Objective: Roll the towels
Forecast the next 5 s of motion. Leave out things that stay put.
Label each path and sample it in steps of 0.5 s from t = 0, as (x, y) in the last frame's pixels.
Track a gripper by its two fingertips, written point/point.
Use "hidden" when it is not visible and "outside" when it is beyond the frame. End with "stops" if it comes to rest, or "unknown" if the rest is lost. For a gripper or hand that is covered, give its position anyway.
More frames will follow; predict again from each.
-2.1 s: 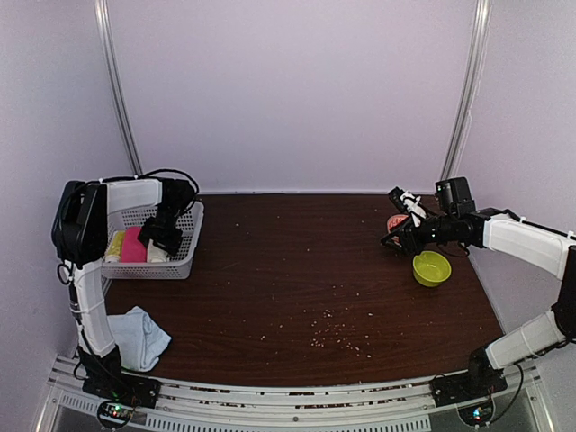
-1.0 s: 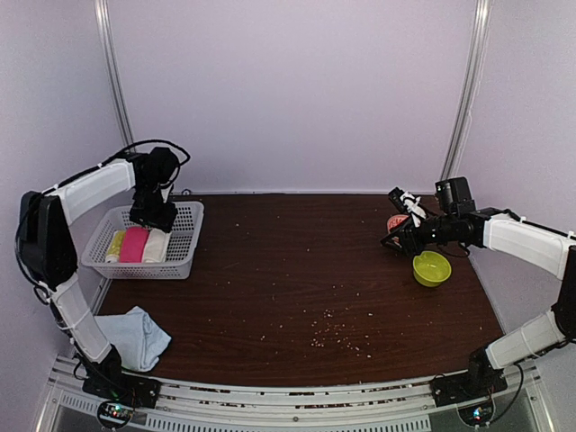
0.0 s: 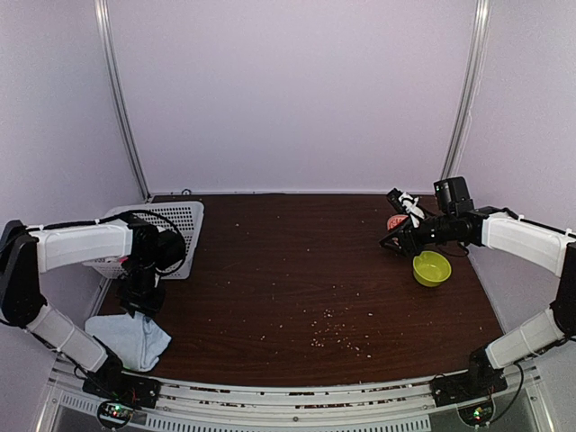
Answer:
light blue towel: (131, 340) (228, 297) (332, 251) (310, 293) (310, 293) (310, 292) (318, 271) (332, 256) (337, 279) (337, 297) (337, 299)
robot's left gripper: (133, 315)/(147, 320) (189, 293)/(189, 293) (287, 219)/(287, 219) (250, 267)/(260, 274) (274, 259)/(289, 266) (279, 256)/(289, 259) (289, 252)/(289, 252) (254, 161)/(254, 161) (274, 227)/(274, 227) (294, 237)/(304, 239) (306, 243)/(310, 244)
robot's right gripper: (381, 243)/(390, 233) (381, 236)/(391, 227) (380, 199)/(387, 192) (378, 276)/(380, 263) (364, 296)/(369, 286) (360, 298)/(363, 293) (356, 244)/(358, 242) (356, 131)/(356, 130) (385, 297)/(384, 289) (378, 303)/(379, 287) (326, 289)/(334, 272)

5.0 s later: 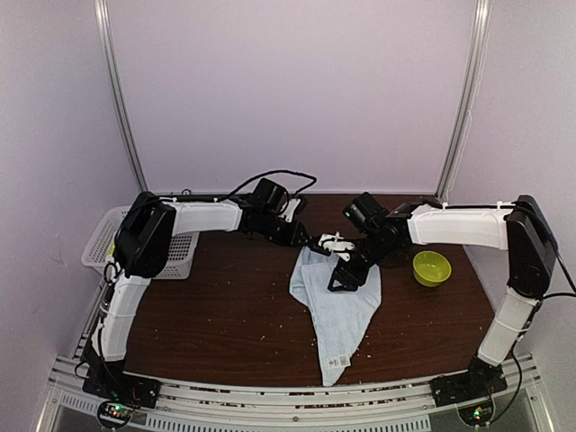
light blue towel: (337, 299) (337, 300) (336, 301) (334, 298) (332, 271) (337, 246) (338, 252) (340, 248) (333, 176) (333, 277) (320, 301)
robot's left gripper: (305, 243)/(310, 243) (302, 257)/(302, 257) (300, 258)/(300, 258) (294, 257)/(295, 257) (273, 192)/(273, 192) (261, 223)/(274, 225) (276, 245)/(288, 243) (298, 249)/(300, 249) (266, 136)/(266, 136) (251, 291)/(261, 293) (238, 275)/(253, 282)
robot's right gripper: (329, 290)/(336, 273) (294, 276)/(304, 257) (298, 283)/(308, 267) (304, 265)/(305, 264) (351, 173)/(351, 173) (366, 170)/(366, 169) (371, 184)/(372, 184) (368, 187)/(369, 186) (407, 98)/(407, 98) (404, 202)/(404, 202) (398, 228)/(398, 228)

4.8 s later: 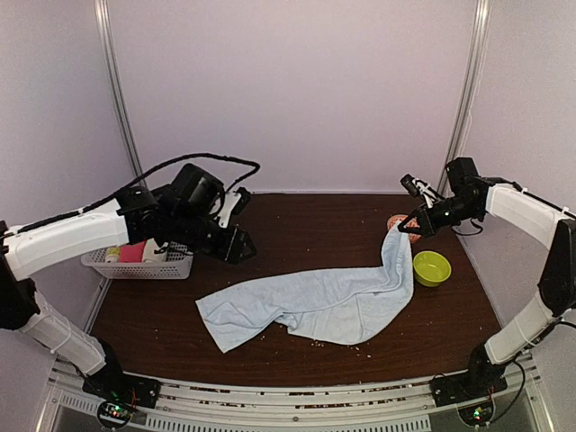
light blue towel: (320, 301) (320, 301) (320, 301) (320, 301) (320, 301) (309, 280) (298, 257) (288, 234) (282, 208) (295, 222) (301, 225)
robot's left gripper: (241, 250)/(256, 255) (219, 299)/(235, 310) (222, 294)/(234, 301) (223, 302)/(231, 306) (229, 306)/(230, 306) (206, 209)/(206, 209) (149, 148)/(149, 148) (110, 149)/(110, 149) (126, 151)/(126, 151) (118, 160)/(119, 160) (171, 188)/(171, 188)
robot's right gripper: (399, 228)/(400, 228) (394, 224)/(395, 224) (393, 227)/(393, 227) (393, 227)/(393, 227) (393, 227)/(393, 227) (405, 171)/(405, 171) (438, 118)/(438, 118) (465, 135)/(465, 135) (447, 134)/(448, 134) (459, 133)/(460, 133) (436, 169)/(436, 169)

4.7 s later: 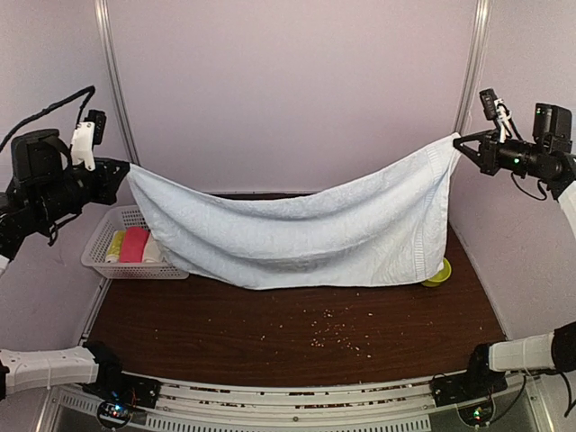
light blue towel: (301, 232) (301, 222) (301, 212) (298, 278) (297, 306) (297, 306) (300, 309) (308, 318) stops
green bowl: (431, 268) (431, 268) (431, 268) (431, 268) (431, 268) (431, 268) (431, 268) (431, 268) (431, 268) (433, 266) (439, 257)
robot's left gripper: (129, 166)/(129, 166) (173, 184)/(173, 184) (172, 193)/(172, 194) (150, 259)/(160, 261) (180, 259)/(185, 260) (186, 329)/(188, 330) (184, 343)/(186, 344) (179, 329)/(182, 330) (203, 284)/(209, 285) (206, 278)/(212, 280) (206, 280)/(212, 282)
robot's right gripper: (454, 143)/(455, 142) (427, 170)/(427, 170) (428, 193)/(428, 192) (444, 289)/(445, 268) (423, 259)/(425, 247) (416, 323)/(415, 311) (426, 330)/(424, 318) (448, 336)/(444, 319) (406, 287)/(408, 276) (415, 287)/(416, 282) (429, 270)/(432, 266)

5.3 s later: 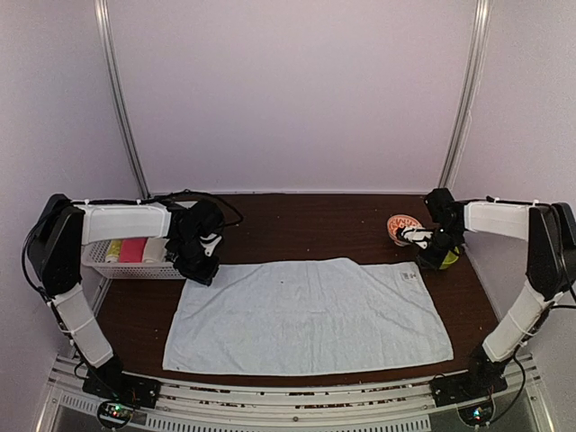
robot's left gripper: (204, 281)/(210, 283) (192, 303)/(200, 306) (189, 314)/(197, 317) (190, 332)/(192, 332) (193, 349)/(195, 349) (187, 349)/(193, 350) (183, 279)/(193, 281) (193, 274)/(203, 276) (193, 279)/(207, 280) (194, 277)/(208, 279) (181, 277)/(196, 275)
robot's right gripper: (421, 266)/(425, 260) (427, 296)/(431, 289) (433, 294)/(438, 286) (438, 323)/(439, 313) (445, 344)/(443, 335) (453, 344)/(451, 332) (430, 296)/(433, 286) (426, 272)/(431, 266) (422, 273)/(427, 267) stops

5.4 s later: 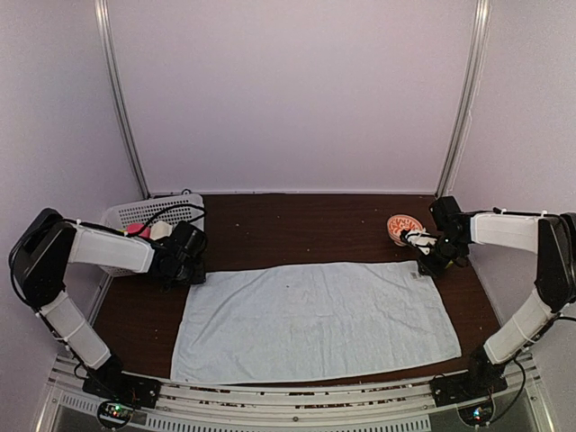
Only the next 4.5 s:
robot's left gripper: (187, 275)/(199, 273) (192, 273)/(198, 272) (193, 272)/(202, 271) (192, 275)/(201, 275) (197, 272)/(201, 271) (187, 252)/(191, 252) (185, 280)/(195, 280) (189, 271)/(199, 271) stops

